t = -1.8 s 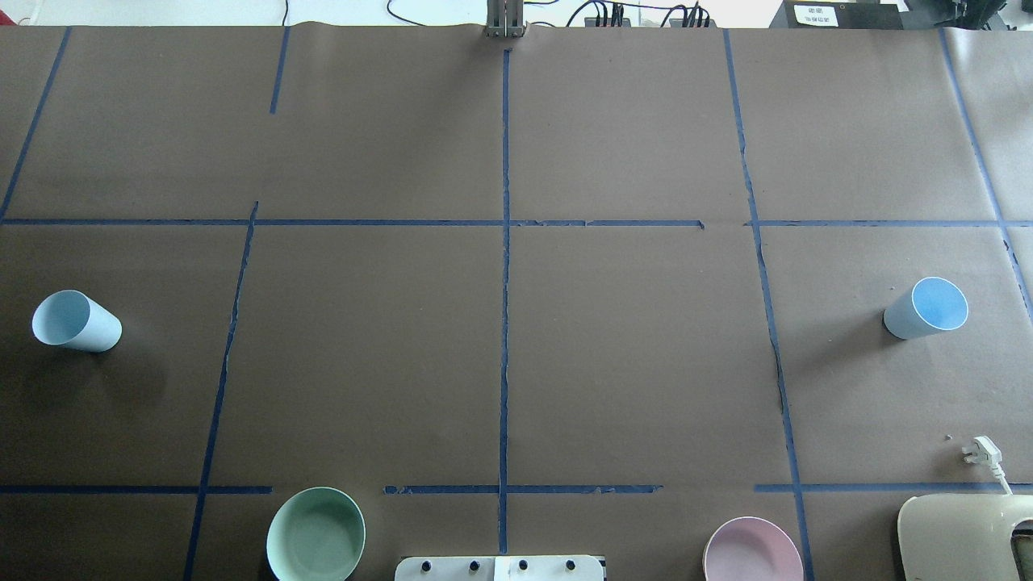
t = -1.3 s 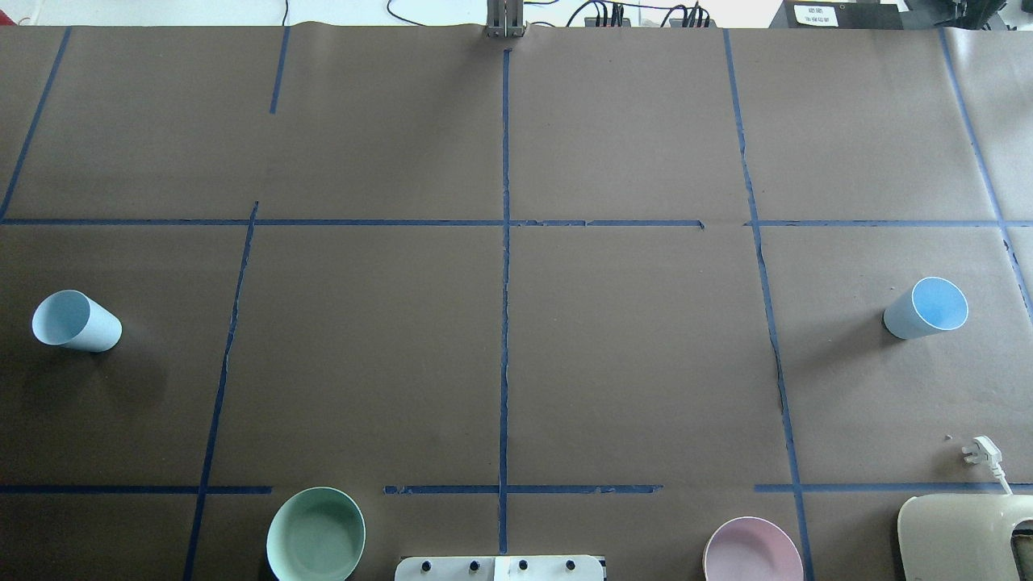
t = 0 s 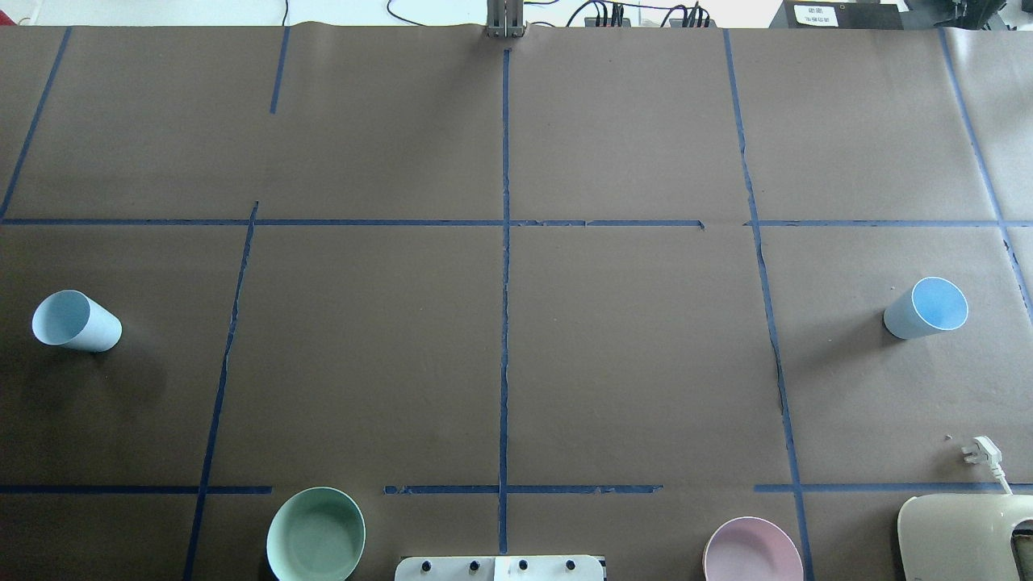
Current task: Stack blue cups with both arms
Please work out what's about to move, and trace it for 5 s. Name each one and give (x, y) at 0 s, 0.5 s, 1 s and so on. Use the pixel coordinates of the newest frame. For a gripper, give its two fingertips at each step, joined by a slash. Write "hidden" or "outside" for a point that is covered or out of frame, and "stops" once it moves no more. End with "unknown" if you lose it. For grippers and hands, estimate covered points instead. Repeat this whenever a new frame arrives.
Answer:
pale blue cup: (76, 321) (76, 321) (77, 321) (90, 318) (158, 296) (320, 270) (481, 306) (491, 315) (499, 321) stops
robot's left gripper: outside outside/(53, 314) (20, 326)/(68, 328) (73, 326)/(75, 326) (130, 294)/(133, 294) (305, 278)/(307, 277) (464, 316)/(466, 316) (477, 330)/(488, 328) (433, 309)/(493, 302) (273, 275)/(340, 285) outside/(51, 256)

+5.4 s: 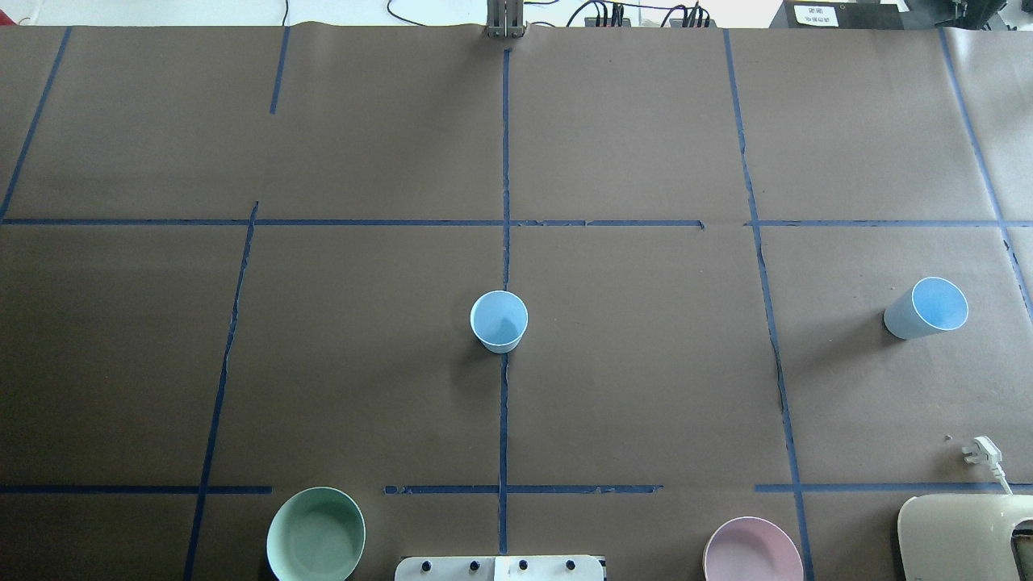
blue cup: (926, 308) (926, 308) (926, 308) (926, 308) (925, 306) (919, 300) (846, 259) (747, 228) (603, 252) (527, 285) (498, 315)
robot's right gripper: outside (1010, 289)/outside (953, 292)/(1011, 289) (933, 303)/(990, 299) (921, 303)/(961, 300) (926, 299)/(928, 299) (858, 262)/(859, 263) (701, 232)/(703, 233) (576, 274)/(578, 275) (525, 312)/(527, 313) (511, 319)/(530, 324)

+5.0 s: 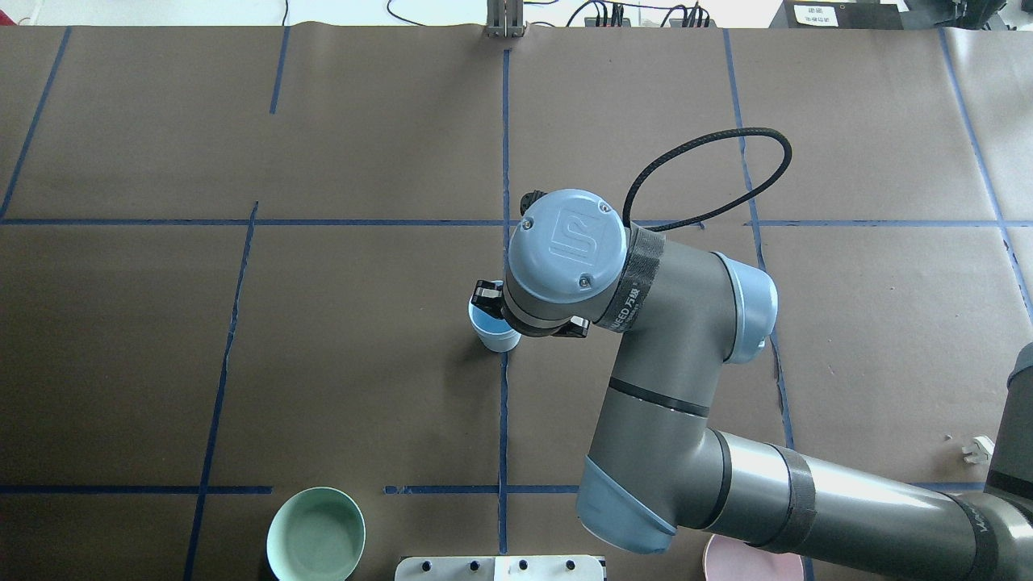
robot's right gripper: (511, 318)/(531, 324) (538, 271)/(604, 286) (719, 204)/(785, 205) (968, 231)/(1029, 216) outside outside stops

